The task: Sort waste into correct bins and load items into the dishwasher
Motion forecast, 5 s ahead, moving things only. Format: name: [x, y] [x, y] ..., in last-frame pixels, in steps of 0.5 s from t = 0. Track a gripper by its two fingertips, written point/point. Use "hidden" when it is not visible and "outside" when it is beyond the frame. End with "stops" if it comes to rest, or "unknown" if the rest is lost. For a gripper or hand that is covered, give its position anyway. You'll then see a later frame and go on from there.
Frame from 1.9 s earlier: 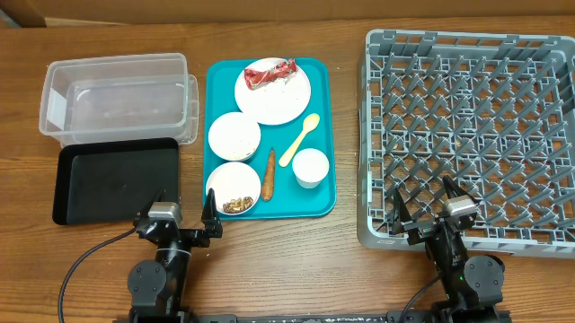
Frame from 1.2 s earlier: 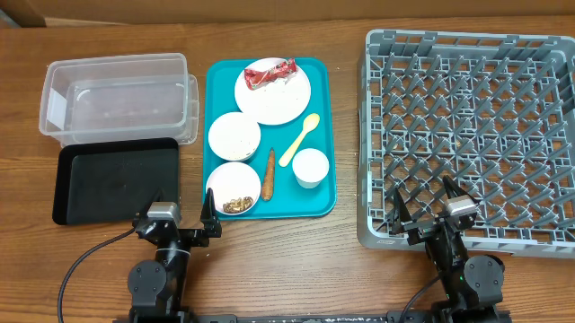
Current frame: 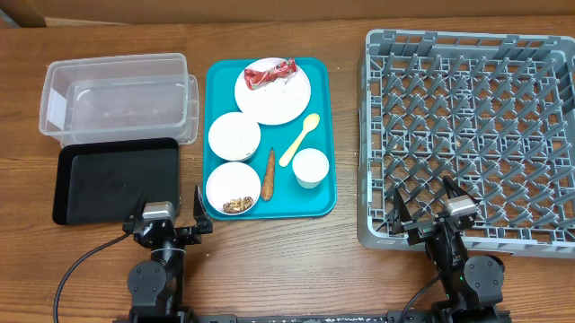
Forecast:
white rice bowl: [234, 136] [234, 136] [234, 136] [234, 136] [234, 136] [234, 136] [234, 136] [234, 131] [227, 117] [201, 130] [136, 159]
robot's left gripper: [146, 193]/[195, 187] [145, 184]/[196, 181] [119, 151]/[179, 148] [180, 133]/[234, 141] [235, 157]/[277, 166] [248, 147]/[271, 150] [256, 144]/[262, 144] [257, 142]/[257, 142] [257, 112]/[257, 112] [224, 119]/[224, 119] [161, 145]/[161, 144]
robot's right gripper: [397, 191]/[444, 178] [394, 192]/[441, 176] [417, 179]/[474, 159] [404, 156]/[456, 141] [381, 167]/[425, 154] [384, 167]/[422, 155] stops

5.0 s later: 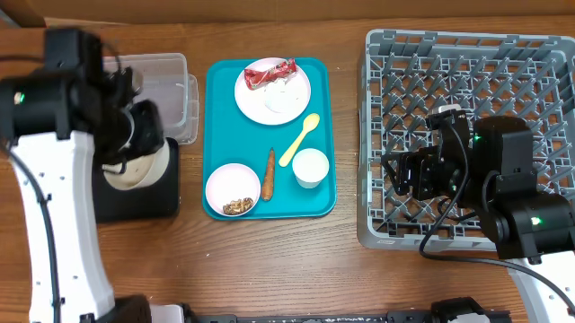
white rice bowl: [136, 159] [155, 177] [146, 172] [154, 160] [137, 165] [143, 139] [159, 100] [195, 64] hidden [236, 135] [237, 137]
robot's left gripper: [161, 145]/[161, 144] [167, 166]/[167, 166] [144, 161]/[144, 161] [142, 151]/[142, 151] [118, 157]/[117, 157] [116, 155]/[116, 155] [133, 132]/[133, 131] [219, 70]/[219, 70] [250, 106]/[250, 106] [256, 137]/[261, 138] [242, 120]/[269, 127]

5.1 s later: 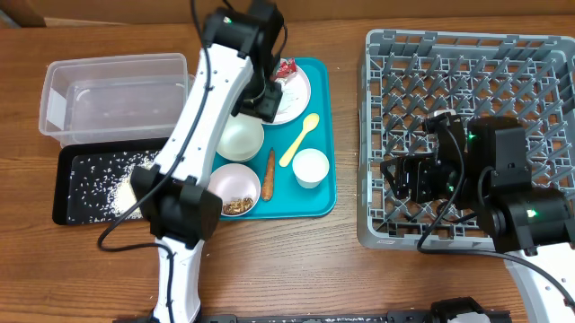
pale pink bowl: [233, 188] [233, 188] [233, 188] [230, 187] [225, 188] [226, 163] [177, 143] [156, 148] [170, 133] [183, 118] [196, 103]
brown food scrap: [237, 205] [237, 205] [237, 205] [234, 203] [223, 200] [221, 172] [173, 148] hidden hidden hidden [124, 204]
robot's left gripper: [240, 111]/[268, 118] [237, 138]/[262, 140] [244, 172]/[263, 172] [253, 186]/[259, 186] [249, 197]/[249, 196] [252, 163]/[253, 163] [189, 136]/[190, 136] [151, 150]/[151, 150] [116, 160]/[116, 160] [114, 153]/[114, 153] [205, 121]/[206, 121]

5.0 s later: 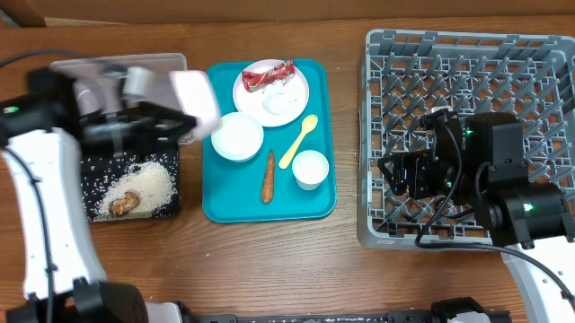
pale pink bowl: [196, 103] [216, 135] [224, 167] [231, 188] stops
crumpled white napkin: [278, 98] [278, 98] [278, 98] [278, 98] [278, 98] hidden hidden hidden hidden hidden [145, 102]
robot's left gripper: [205, 121]/[206, 121] [239, 166]/[239, 166] [247, 190]/[248, 190] [255, 195]/[259, 196] [254, 192]/[270, 196] [261, 117]/[294, 126] [263, 66]/[300, 85] [261, 90]/[284, 104] [275, 99]/[275, 99] [248, 48]/[248, 48] [131, 93]/[149, 88]

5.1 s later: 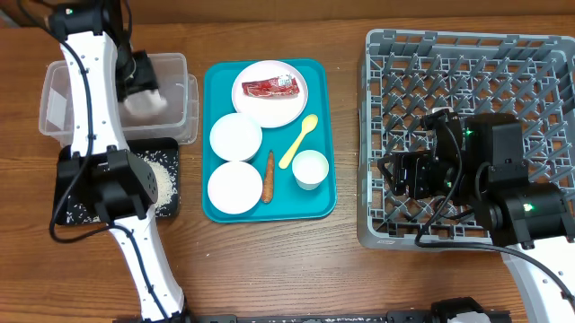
crumpled white napkin: [145, 102] [148, 110] [152, 119] stops
red wrapper: [270, 87] [270, 87] [270, 87] [256, 94] [234, 81] [156, 100] [159, 101] stops
robot's left gripper: [126, 104]/[160, 93] [167, 50]/[209, 48] [256, 69]/[289, 83] [272, 90]/[273, 90] [257, 76]/[257, 76] [130, 75]/[138, 73] [121, 109]/[164, 96] [122, 53]/[167, 41] [210, 103]/[253, 104] [275, 141]/[303, 146] [291, 158]/[300, 160]

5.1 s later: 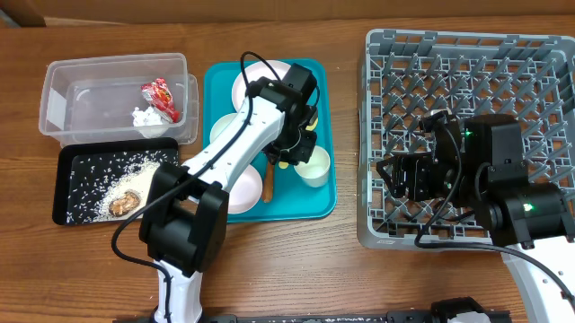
white cup: [312, 166] [313, 153] [321, 107] [328, 87] [337, 92] [337, 88] [363, 87] [428, 113] [455, 167] [451, 198] [451, 203]
robot's left gripper: [297, 161]/[298, 161] [297, 150]/[297, 150] [306, 94]/[306, 93] [314, 90]/[314, 90] [323, 94]/[323, 94] [323, 94]/[323, 93] [323, 96]/[323, 94] [315, 107]/[318, 106] [295, 115]/[301, 115] [286, 117]/[292, 117] [285, 117]/[291, 117]
robot's right gripper: [381, 176]/[414, 168] [374, 171]/[405, 162] [360, 131]/[390, 116] [339, 116]/[359, 92] [338, 117]/[348, 98] [338, 114]/[346, 95] [371, 106]/[382, 90] [424, 134]/[444, 138] [448, 178]/[477, 188] [447, 199]/[477, 210] [446, 203]/[483, 216]

